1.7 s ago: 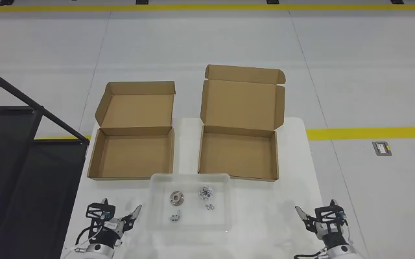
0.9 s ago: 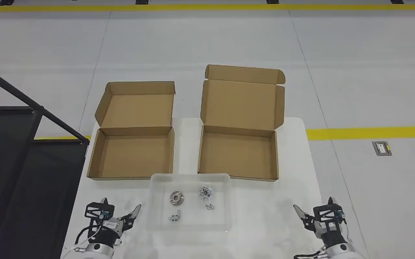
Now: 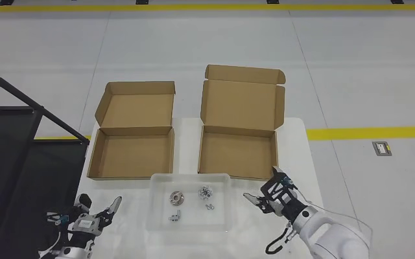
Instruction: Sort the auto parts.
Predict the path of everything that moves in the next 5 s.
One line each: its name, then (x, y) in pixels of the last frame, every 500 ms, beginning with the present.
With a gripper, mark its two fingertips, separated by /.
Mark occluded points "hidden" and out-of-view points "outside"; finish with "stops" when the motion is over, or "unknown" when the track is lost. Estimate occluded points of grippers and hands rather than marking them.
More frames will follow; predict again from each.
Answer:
round silver hub with holes: (205, 192) hidden hidden hidden hidden hidden hidden hidden (204, 165) (207, 150) (216, 146)
robot's right gripper: (242, 197)/(275, 168) (218, 214)/(241, 176) (197, 225)/(211, 185) (194, 222)/(211, 184) (194, 215)/(212, 181) (195, 212)/(213, 180) (201, 200)/(209, 186) (191, 200)/(197, 185) (204, 163)/(212, 148) (204, 155)/(212, 141) (211, 147)/(221, 138)

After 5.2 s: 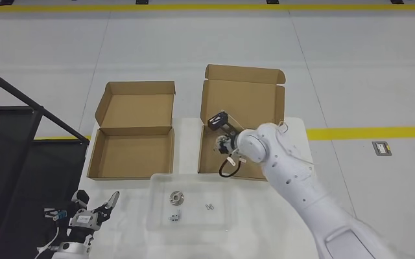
robot's right gripper: (216, 149)/(226, 141) (219, 148)/(230, 142) (216, 149)/(227, 143) (208, 151)/(235, 136) (198, 135)/(226, 119) (191, 135)/(218, 118) (190, 138)/(215, 118) (186, 144)/(208, 120) (188, 159)/(205, 128) (183, 166)/(199, 131) (186, 187)/(201, 147)

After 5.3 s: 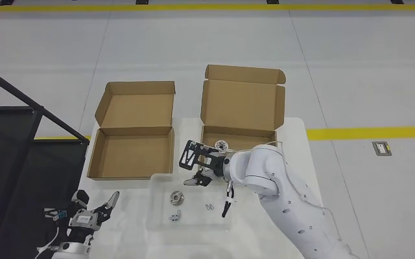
robot's right gripper: (185, 186)/(200, 146) (178, 223)/(191, 178) (191, 228)/(207, 193) (203, 215)/(214, 196) (209, 215)/(219, 199) (209, 214)/(218, 199) (208, 213)/(216, 201) (210, 212)/(217, 202) (211, 210)/(215, 203) (212, 206)/(214, 203) (209, 209)/(215, 200)

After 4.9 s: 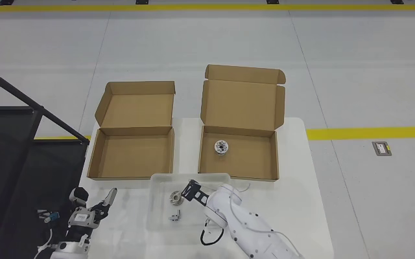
robot's right gripper: (209, 209)/(215, 200) (210, 207)/(214, 202) (203, 201)/(203, 200) (211, 163)/(211, 163) (233, 143)/(233, 143) (239, 144)/(240, 144) (246, 149)/(246, 149) (246, 153)/(252, 152) (243, 149)/(252, 148) (230, 151)/(239, 147) (202, 204)/(219, 180)

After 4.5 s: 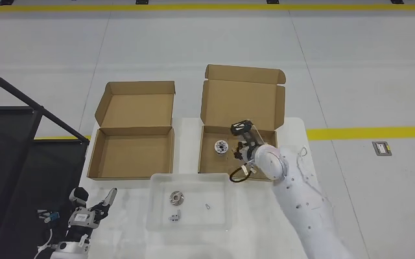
robot's right gripper: (230, 151)/(239, 147) (202, 204)/(219, 180) (197, 215)/(221, 179) (192, 225)/(213, 195) (202, 216)/(214, 201) (204, 212)/(213, 202) (207, 209)/(210, 206) (196, 196)/(197, 196) (226, 162)/(227, 162) (244, 154)/(245, 153) (247, 157)/(248, 156)

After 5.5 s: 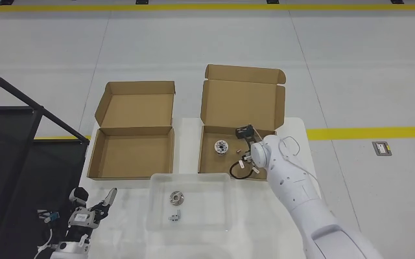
robot's left gripper: (78, 189)/(117, 190) (78, 189)/(117, 190) (78, 189)/(117, 190) (78, 189)/(118, 190) (78, 189)/(117, 190) (78, 189)/(117, 190) (97, 176)/(135, 192) (146, 173)/(163, 216) (147, 175)/(163, 218) (162, 175)/(166, 219) (175, 180)/(166, 220)
robot's right gripper: (247, 157)/(249, 157) (244, 157)/(252, 155) (243, 154)/(251, 152) (232, 155)/(241, 151) (211, 177)/(228, 158) (209, 185)/(236, 154) (205, 199)/(229, 159) (208, 245)/(220, 189) (208, 245)/(220, 189) (223, 243)/(240, 189) (241, 250)/(259, 196)

